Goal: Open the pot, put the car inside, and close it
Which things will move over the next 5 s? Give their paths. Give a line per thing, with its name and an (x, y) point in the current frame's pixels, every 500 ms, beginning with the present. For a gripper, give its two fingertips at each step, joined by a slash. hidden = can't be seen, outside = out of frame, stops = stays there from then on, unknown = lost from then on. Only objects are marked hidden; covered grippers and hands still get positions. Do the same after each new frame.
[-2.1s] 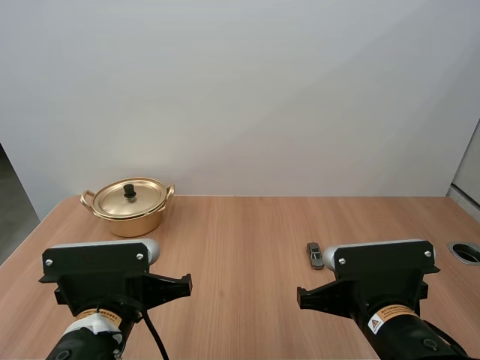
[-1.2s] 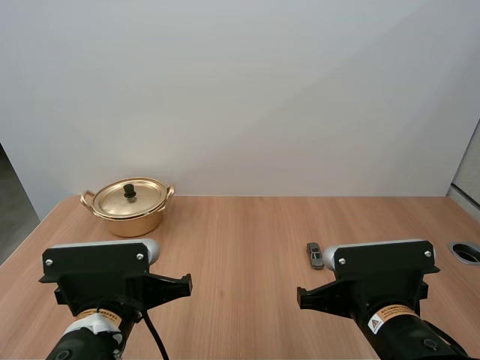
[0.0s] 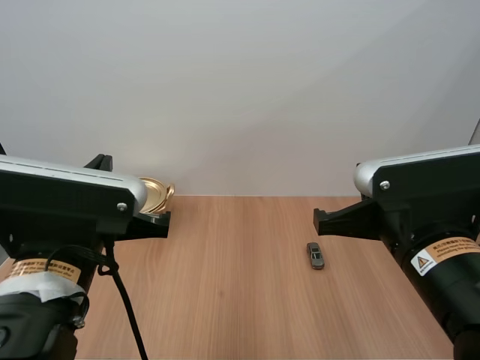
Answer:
gold lid with black knob: (130, 198) (130, 198) (130, 198) (130, 198) (130, 198) (130, 198) (130, 198) (130, 198) (131, 198) (132, 196) (124, 142)
robot's left gripper: (102, 163)/(102, 163) (91, 156)/(91, 156) (80, 119)/(80, 119) (90, 139)/(119, 151) (95, 153)/(123, 167) (100, 167)/(124, 182) (113, 177)/(135, 189) (109, 176)/(131, 187) (118, 185)/(138, 196) (124, 186)/(135, 191) (117, 138)/(129, 143)
robot's right gripper: (364, 170)/(364, 170) (354, 199)/(354, 199) (353, 201)/(353, 201) (354, 202)/(354, 202) (354, 202)/(354, 202) (355, 202)/(355, 202) (357, 203)/(357, 203) (361, 203)/(361, 203) (365, 203)/(365, 203) (366, 203)/(366, 203) (361, 205)/(361, 205)

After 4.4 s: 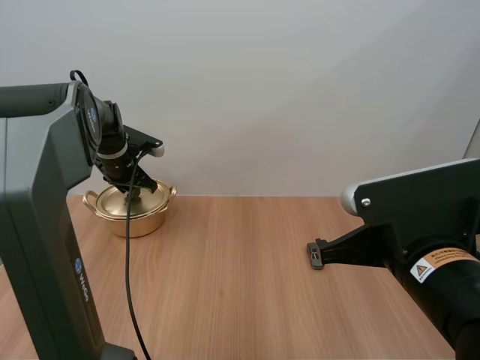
gold lid with black knob: (133, 199) (126, 158) (111, 74) (94, 0) (90, 0) (89, 0) (90, 0) (91, 0) (94, 0) (97, 0) hidden
dark gray toy car: (315, 256) (315, 256) (315, 256) (315, 256) (315, 256) (315, 256) (315, 256) (315, 256) (311, 239) (307, 219) (242, 203)
robot's left gripper: (125, 189)/(135, 194) (119, 158)/(131, 162) (95, 57)/(111, 61) outside outside outside outside outside outside outside outside
robot's right gripper: (366, 203)/(366, 203) (364, 204)/(364, 204) (351, 207)/(351, 207) (328, 207)/(336, 204) (308, 209)/(337, 203) (303, 227)/(333, 222) (303, 239)/(330, 233) (304, 247)/(327, 240) (306, 253)/(322, 248) (291, 212)/(304, 206) (200, 152)/(213, 145)

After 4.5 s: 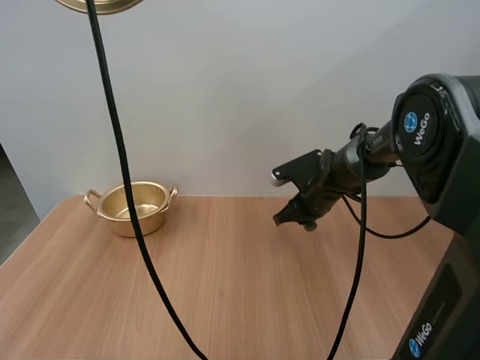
gold lid with black knob: (97, 0) hidden hidden hidden hidden (53, 0) (71, 45) (94, 100) (117, 156) (131, 171) (136, 186)
dark gray toy car: (307, 219) (242, 203) (178, 187) (138, 196) (129, 208) (128, 215) (128, 216) (128, 216) (128, 216) (128, 216) hidden
robot's left gripper: outside outside outside outside outside outside outside/(68, 0) (92, 116)/(109, 119) (111, 157)/(124, 160) (122, 167)/(134, 168) (127, 181)/(138, 182)
robot's right gripper: (291, 212)/(304, 206) (200, 152)/(213, 145) (158, 156)/(171, 148) (123, 193)/(134, 184) (118, 200)/(129, 190) (128, 191)/(129, 190) (182, 133)/(182, 133) (247, 93)/(247, 93) (283, 23)/(283, 23) outside (306, 0)/(306, 0)

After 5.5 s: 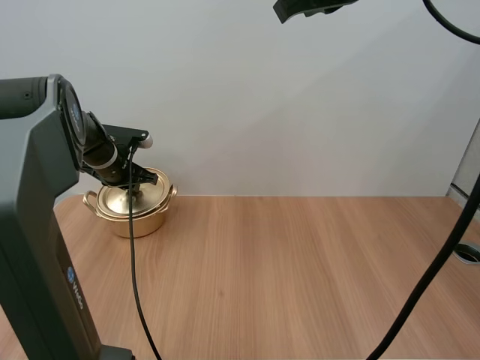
gold lid with black knob: (133, 193) (134, 194) (137, 197) (137, 199) (137, 200) stops
robot's left gripper: (124, 185)/(135, 187) (125, 187)/(136, 189) (127, 189)/(138, 192) (121, 192)/(132, 194) (127, 192)/(138, 195) (125, 194)/(142, 197) (119, 175)/(148, 179) (122, 113)/(153, 113) (120, 119)/(158, 119) (127, 147)/(173, 153) (117, 169)/(157, 176)
robot's right gripper: (310, 1)/(310, 1) (311, 1)/(311, 1) (311, 1)/(311, 1) (311, 1)/(311, 1) (311, 1)/(311, 1) (311, 2)/(311, 2) (310, 4)/(310, 4) (310, 49)/(310, 49) (304, 64)/(304, 64) (335, 116)/(335, 116) (367, 126)/(367, 126)

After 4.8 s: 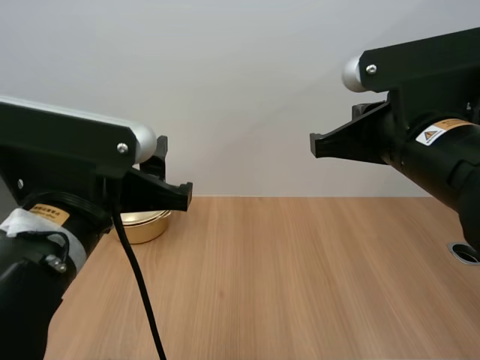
robot's left gripper: (110, 137)/(163, 147) (134, 181)/(135, 181) (119, 213)/(119, 213) (128, 235)/(129, 235) (135, 227)/(135, 227) (139, 252)/(139, 252) stops
robot's right gripper: (362, 112)/(362, 112) (367, 135)/(367, 135) (352, 206)/(352, 206) (368, 212)/(368, 212) (366, 211)/(366, 211) (352, 241)/(352, 241) (345, 262)/(345, 262) (345, 262)/(345, 262) (345, 262)/(345, 262) (339, 262)/(339, 262) (325, 263)/(325, 263)

